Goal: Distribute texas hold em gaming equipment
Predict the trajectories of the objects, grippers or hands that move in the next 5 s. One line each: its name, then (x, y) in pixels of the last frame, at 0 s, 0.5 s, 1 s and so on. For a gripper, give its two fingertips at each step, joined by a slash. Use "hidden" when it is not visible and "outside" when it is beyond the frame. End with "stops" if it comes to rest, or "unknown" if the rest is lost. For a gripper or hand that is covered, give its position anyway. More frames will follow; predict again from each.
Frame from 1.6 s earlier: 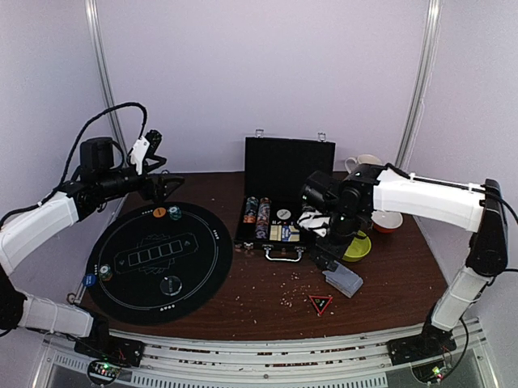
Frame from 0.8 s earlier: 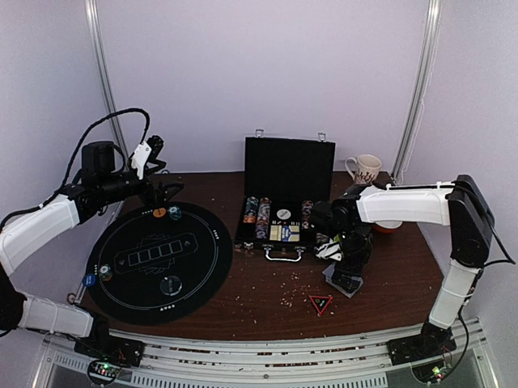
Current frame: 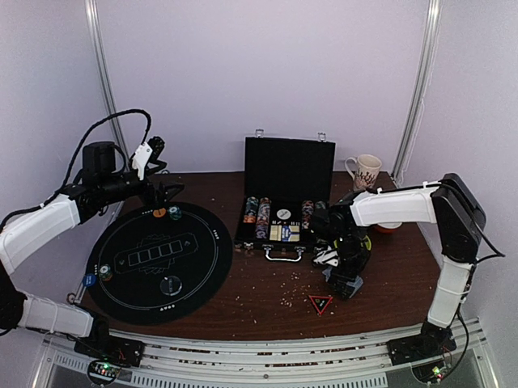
deck of blue-backed cards: (343, 280) (343, 280) (342, 280) (328, 271) (315, 263) (283, 278) (262, 291) stops
blue-backed playing card: (343, 278) (343, 278) (342, 279) (328, 270) (315, 261) (283, 276) (262, 290) stops
left gripper: (185, 186)/(163, 204) (185, 187)/(163, 205) (184, 187)/(163, 205) (182, 186)/(163, 203) (180, 185)/(162, 202) (177, 182)/(161, 200) (176, 180)/(160, 199) (176, 180)/(160, 199) (176, 180)/(160, 199) (191, 198)/(179, 214) (215, 233)/(208, 245)
right gripper: (344, 298)/(353, 275) (344, 296)/(351, 273) (343, 294)/(349, 271) (330, 284)/(335, 263) (318, 275)/(321, 255) (285, 290)/(289, 270) (263, 304)/(267, 283) (263, 309)/(267, 285) (262, 313)/(268, 285) (266, 310)/(272, 285) (270, 305)/(276, 285)

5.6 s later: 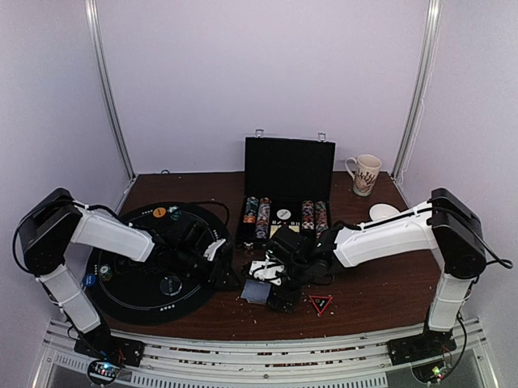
blue-backed playing card: (259, 292) (258, 291) (256, 291) (258, 292) (259, 289) (258, 284) (258, 280) (206, 223) (126, 220) (114, 215) (122, 214)
left gripper: (241, 283)/(237, 289) (245, 283)/(241, 289) (248, 283)/(244, 289) (249, 283)/(245, 287) (248, 278)/(246, 282) (247, 277)/(245, 280) (248, 271)/(246, 274) (195, 220)/(194, 224) (120, 220)/(118, 223) (108, 214)/(107, 217) (116, 213)/(115, 217)
right gripper: (270, 308)/(277, 287) (269, 307)/(276, 287) (268, 307)/(275, 286) (268, 306)/(275, 286) (268, 306)/(275, 286) (274, 302)/(279, 283) (281, 291)/(290, 277) (275, 246)/(286, 236) (276, 239)/(286, 228) (280, 243)/(289, 231) (277, 248)/(287, 235)

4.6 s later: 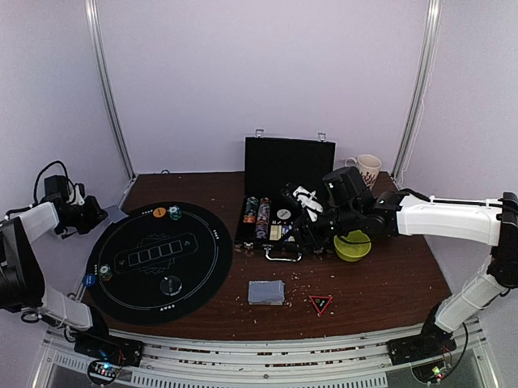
blue-backed playing card: (114, 214) (124, 214) (134, 214) (137, 215) (138, 216) hidden hidden hidden hidden hidden hidden
left gripper: (108, 213)/(107, 216) (118, 213)/(116, 217) (127, 214)/(126, 218) (128, 204)/(126, 209) (125, 191)/(123, 197) (167, 207)/(163, 216) (187, 215)/(182, 224) (191, 216)/(186, 226) (202, 224)/(195, 234) (221, 241)/(212, 251) (238, 254)/(230, 263)
right gripper: (281, 244)/(289, 231) (276, 249)/(286, 236) (272, 254)/(283, 240) (272, 268)/(283, 256) (273, 285)/(285, 275) (276, 300)/(281, 281) (274, 305)/(278, 282) (275, 307)/(278, 282) (276, 307)/(279, 282) (272, 302)/(277, 280) (271, 299)/(278, 278)

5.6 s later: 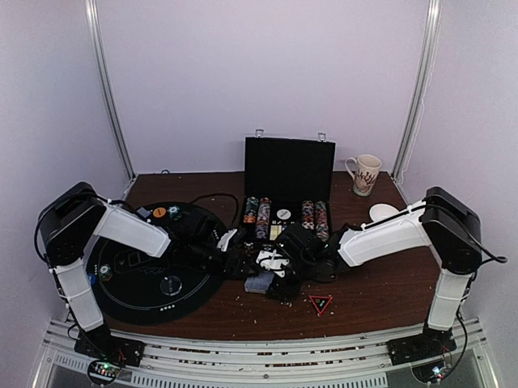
left gripper: (258, 269)/(251, 276) (264, 265)/(256, 272) (266, 267)/(257, 274) (264, 270)/(255, 276) (260, 271)/(255, 278) (256, 271)/(255, 279) (256, 269)/(248, 276) (253, 270)/(245, 276) (248, 273)/(245, 278) stops

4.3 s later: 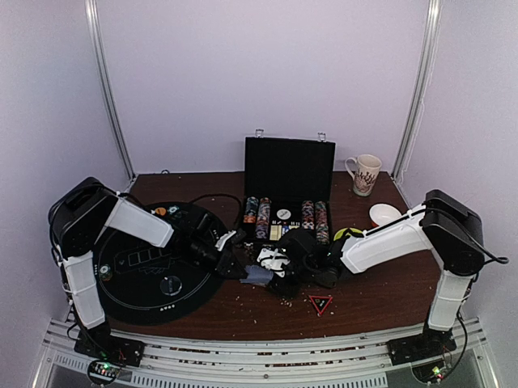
left gripper: (248, 273)/(245, 278) (248, 271)/(245, 276) (248, 270)/(246, 274) (248, 268)/(245, 272) (247, 267)/(245, 271) (247, 266)/(245, 270) (249, 265)/(247, 269) stops
right gripper: (268, 289)/(278, 271) (268, 289)/(278, 271) (268, 289)/(278, 271) (268, 289)/(278, 271) (271, 284)/(281, 270) (276, 276)/(286, 268) (277, 273)/(286, 266) (275, 272)/(281, 266) (273, 271)/(277, 265) stops

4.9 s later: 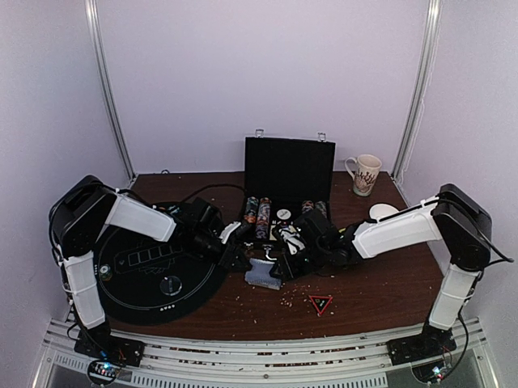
blue-backed playing card: (262, 271) (261, 271) (259, 272) (260, 271) (261, 270) (260, 271) (259, 280) (255, 304) stops
left gripper: (252, 266)/(249, 270) (251, 266)/(248, 270) (250, 265)/(247, 269) (250, 263)/(248, 268) (252, 261)/(249, 266) (251, 261)/(249, 266) (250, 262)/(247, 268) (245, 267)/(241, 272) (250, 307)/(244, 311) (248, 306)/(248, 316) (251, 306)/(252, 317)
right gripper: (270, 275)/(274, 268) (269, 271)/(273, 263) (268, 267)/(272, 259) (276, 262)/(279, 256) (276, 264)/(279, 259) (274, 266)/(278, 261) (274, 268)/(278, 264) (277, 270)/(281, 265) (279, 270)/(282, 263) (282, 264)/(286, 255) (282, 264)/(286, 255)

